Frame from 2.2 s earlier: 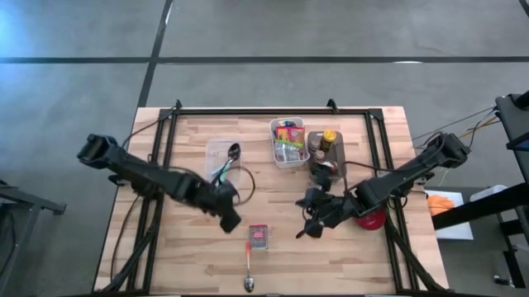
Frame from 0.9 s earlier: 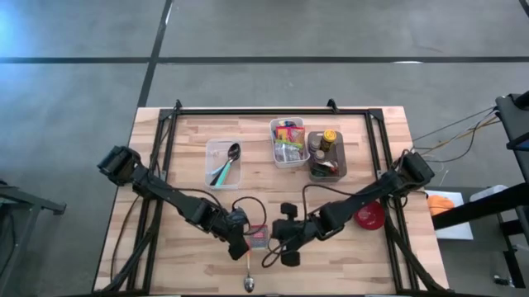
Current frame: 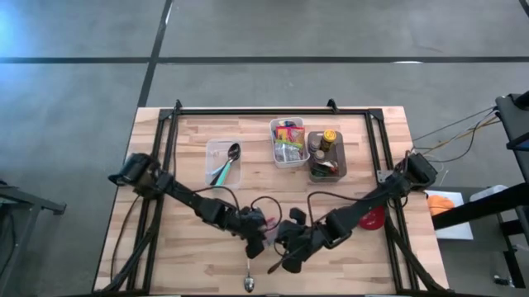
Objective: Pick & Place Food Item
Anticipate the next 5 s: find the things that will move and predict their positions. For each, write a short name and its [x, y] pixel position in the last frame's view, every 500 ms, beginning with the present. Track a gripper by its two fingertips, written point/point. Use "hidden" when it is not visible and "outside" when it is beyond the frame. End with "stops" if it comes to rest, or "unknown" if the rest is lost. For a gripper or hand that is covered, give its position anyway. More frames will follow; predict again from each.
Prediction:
spice tin with red lid: [269, 230] [275, 226] [274, 222] [276, 221] [279, 228] stops
robot's left gripper: [264, 238]/[264, 238] [268, 235]/[269, 235] [255, 228]/[255, 228] [245, 214]/[245, 214] [239, 209]/[239, 209] stops
robot's right gripper: [275, 241]/[275, 241] [280, 234]/[281, 234] [271, 230]/[277, 219] [275, 222]/[285, 213] [274, 218]/[285, 210] [272, 223]/[283, 215] [267, 227]/[278, 217] [269, 229]/[277, 217] [267, 236]/[276, 220] [263, 237]/[276, 221] [265, 232]/[276, 218]

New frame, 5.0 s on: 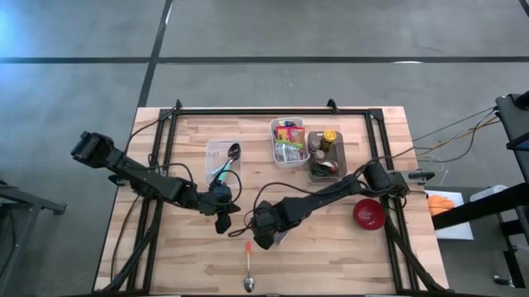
spice tin with red lid: [276, 231] [273, 221] [272, 191] [277, 177] [266, 190] [255, 203] [250, 209] [247, 213] [244, 216] stops
robot's left gripper: [240, 209]/[240, 209] [241, 203]/[241, 203] [250, 192]/[252, 196] [255, 175]/[259, 189] [260, 184]/[262, 200] [256, 202]/[252, 221] [247, 207]/[240, 227] [249, 203]/[239, 229] [246, 205]/[236, 232] stops
robot's right gripper: [265, 232]/[276, 218] [260, 220]/[270, 208] [261, 188]/[275, 177] [266, 173]/[282, 164] [262, 179]/[277, 167] [244, 206]/[253, 187] [239, 222]/[243, 200] [239, 225]/[242, 203] [236, 229]/[238, 205] [231, 222]/[235, 199] [234, 226]/[238, 203]

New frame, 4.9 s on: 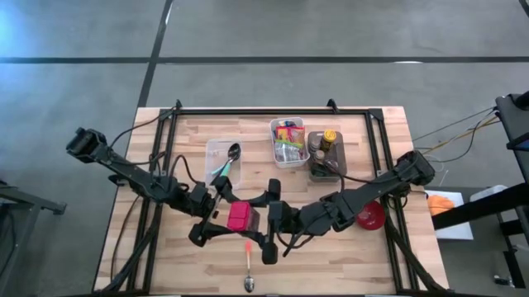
spice tin with red lid: [243, 217] [243, 216] [240, 214] [237, 213] [236, 215] [237, 213] [241, 207] [243, 192] [240, 183] [246, 180] [253, 179]
robot's left gripper: [247, 208]/[235, 233] [246, 211]/[233, 240] [246, 205]/[235, 234] [247, 206]/[235, 235] [245, 209]/[237, 230] [246, 209]/[237, 230] [246, 201]/[241, 222] [241, 185]/[242, 204] [236, 176]/[240, 194] [242, 173]/[248, 190] [246, 176]/[251, 193]
robot's right gripper: [233, 226]/[237, 203] [234, 227]/[238, 204] [230, 222]/[234, 200] [228, 228]/[230, 204] [226, 227]/[228, 204] [226, 233]/[228, 202] [226, 224]/[232, 194] [235, 205]/[248, 181] [246, 189]/[262, 174] [243, 187]/[259, 173] [244, 185]/[260, 171]

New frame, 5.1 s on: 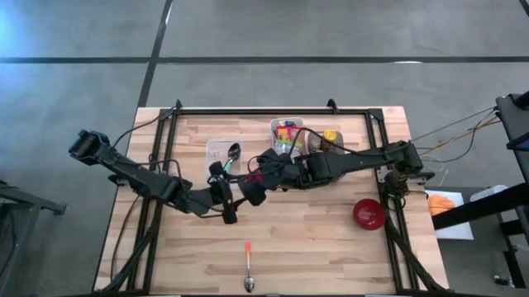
spice tin with red lid: [254, 178] [254, 177] [255, 176] hidden hidden hidden [338, 159] [340, 163] [340, 162] [341, 160] [343, 156]
gray plastic bin: [326, 156] [326, 156] [326, 156] [326, 156] [326, 156] [327, 156] [330, 157] [333, 157] [334, 157] [335, 157] [339, 157]
robot's left gripper: [246, 176]/[251, 193] [244, 171]/[250, 188] [243, 170]/[252, 191] [234, 174]/[240, 190] [225, 174]/[230, 188] stops
robot's right gripper: [245, 183]/[260, 170] [247, 182]/[255, 175] [259, 179]/[267, 170] [296, 156]/[307, 149] [331, 141]/[343, 140] [333, 145]/[344, 146] [335, 152]/[346, 152] [334, 157]/[345, 156] [333, 153]/[343, 152] [335, 148]/[346, 148] [338, 151]/[349, 151]

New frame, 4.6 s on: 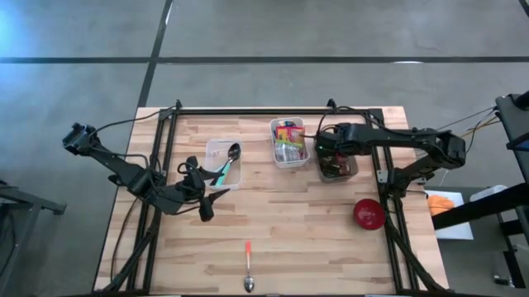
robot's left gripper: [225, 174]/[230, 189] [225, 175]/[230, 189] [225, 177]/[230, 191] [225, 177]/[229, 191] [225, 177]/[229, 191] [225, 177]/[229, 191] [223, 183]/[227, 197] [238, 226]/[232, 239] [245, 236]/[235, 246] [252, 249]/[241, 256] [252, 255]/[241, 260]
robot's right gripper: [336, 148]/[346, 148] [336, 151]/[351, 150] [334, 153]/[353, 150] [335, 149]/[352, 147] [332, 158]/[337, 155] [333, 164]/[336, 162] [306, 177]/[308, 175] [297, 193]/[299, 189] [293, 200]/[295, 196] [294, 206]/[295, 202] [292, 207]/[294, 203]

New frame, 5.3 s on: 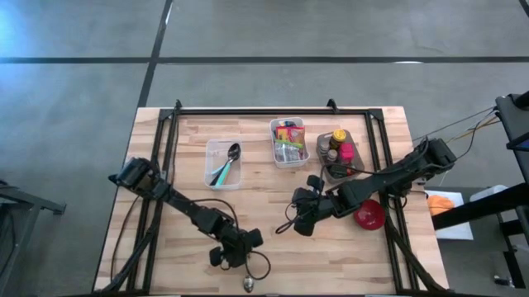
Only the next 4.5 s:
spoon with orange handle: [248, 267] [250, 247] [231, 200] [218, 146] [222, 163] stops
robot's left gripper: [248, 258]/[241, 262] [245, 255]/[245, 255] [241, 206]/[241, 206] [217, 151]/[217, 151] [221, 163]/[221, 163] [221, 164]/[221, 164] [222, 167]/[222, 167] [222, 169]/[226, 171] [229, 161]/[237, 165] [230, 149]/[237, 153]

